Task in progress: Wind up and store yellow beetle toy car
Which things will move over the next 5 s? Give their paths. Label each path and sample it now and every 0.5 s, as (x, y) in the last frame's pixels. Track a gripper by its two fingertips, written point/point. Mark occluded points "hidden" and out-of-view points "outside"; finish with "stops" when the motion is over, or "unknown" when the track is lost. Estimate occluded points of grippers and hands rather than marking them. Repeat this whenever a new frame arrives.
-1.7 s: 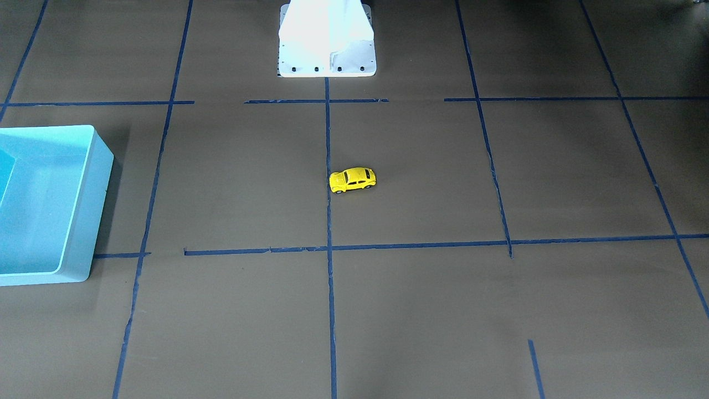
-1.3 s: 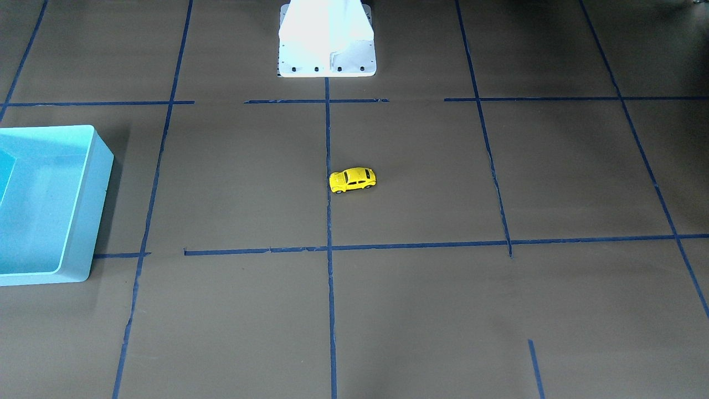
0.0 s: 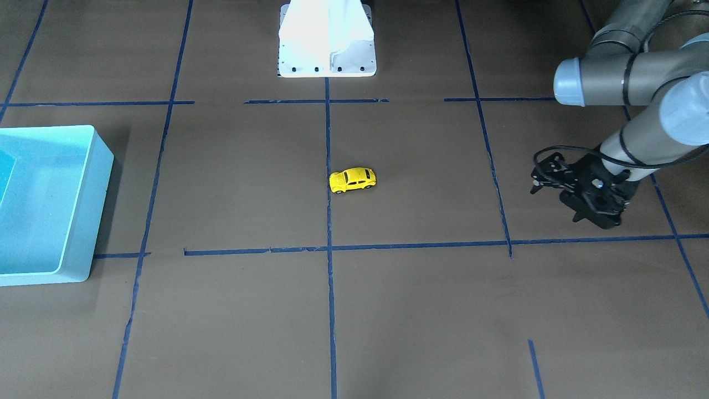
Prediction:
yellow beetle toy car: (352, 180) (352, 180) (352, 180) (352, 180) (352, 180) (352, 180) (352, 180) (352, 180) (351, 178) (340, 177) (328, 178)
robot's left gripper: (576, 216)/(537, 191) (460, 207)/(431, 176) (354, 195)/(335, 160) (327, 196)/(315, 159) (339, 202)/(336, 166) (347, 200)/(342, 166) (347, 200)/(338, 167) (345, 197)/(337, 164) (343, 191)/(339, 170) (325, 186)/(322, 168) (305, 196)/(303, 177)

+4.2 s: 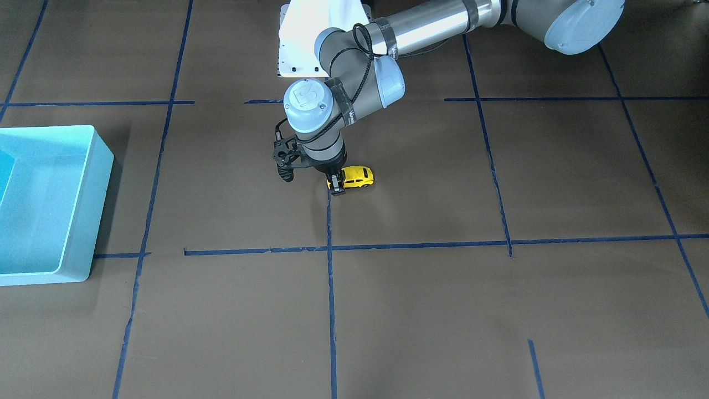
yellow beetle toy car: (350, 177) (334, 177) (327, 180) (324, 185) (321, 191) (322, 195) (324, 197) (326, 199) (337, 200) (348, 199) (359, 197)
robot's left gripper: (340, 189)/(336, 171) (317, 188)/(314, 169) (302, 199)/(301, 180) (305, 203)/(304, 185) (309, 203)/(308, 184) (308, 204)/(307, 184) (308, 206)/(307, 187) (315, 209)/(314, 189) (325, 211)/(323, 191) (337, 208)/(335, 189) (349, 206)/(347, 187)

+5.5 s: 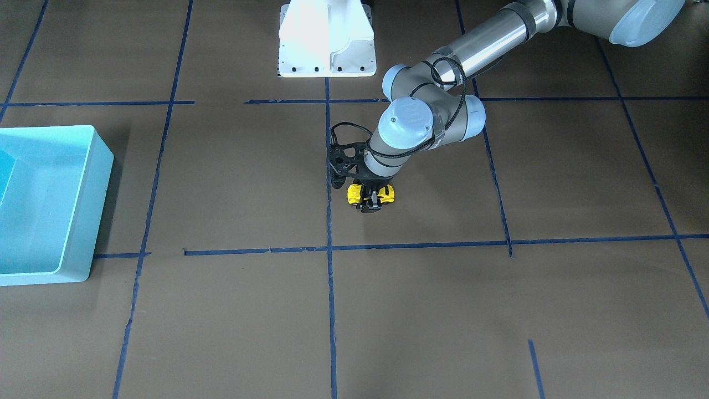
yellow beetle toy car: (371, 195) (345, 195) (275, 197) (205, 199) (135, 201) stops
robot's left gripper: (360, 206)/(357, 185) (363, 212)/(359, 178) (367, 213)/(362, 179) (411, 241)/(399, 205) (514, 274)/(487, 239) (653, 266)/(612, 237) outside outside outside stops
robot's right gripper: outside outside outside outside outside outside outside (9, 130)/outside (56, 153)/(34, 194) (107, 156)/(96, 196) (111, 159)/(101, 196)

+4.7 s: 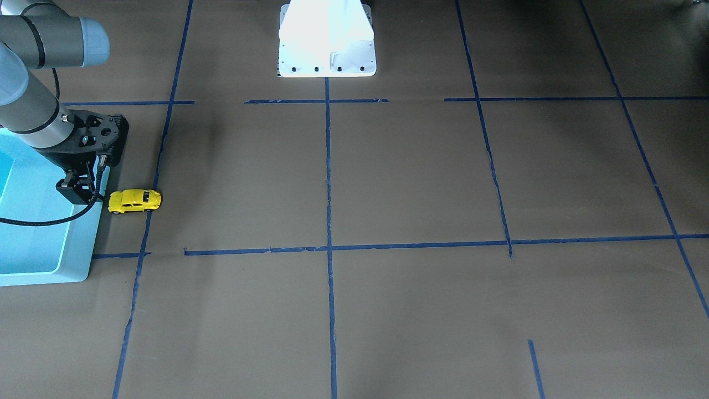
yellow beetle toy car: (135, 201) (135, 201) (135, 201) (135, 201) (135, 201) (132, 190) (126, 173) (121, 156) (85, 166) (49, 176) (13, 186)
robot's right gripper: (111, 156)/(100, 195) (113, 162)/(103, 199) (123, 166)/(115, 202) (130, 169)/(124, 204) (132, 175)/(126, 210) (131, 177)/(125, 209) (133, 180)/(131, 197) (116, 145)/(112, 164) (38, 125)/(32, 145) outside (7, 172)/outside

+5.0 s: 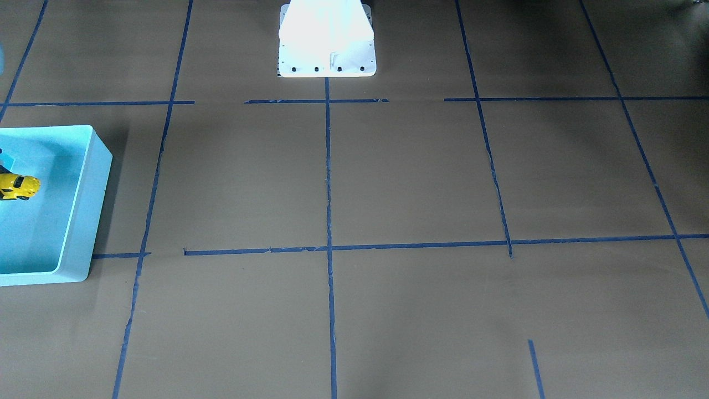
yellow beetle toy car: (13, 186) (30, 188) (48, 190) (48, 195) (48, 200) (49, 204) stops
robot's right gripper: (7, 172)/outside (41, 173)/(37, 190) (43, 176)/(39, 193) (42, 181)/(39, 198) (43, 187)/(39, 205) (40, 180)/(31, 212) outside outside outside outside outside

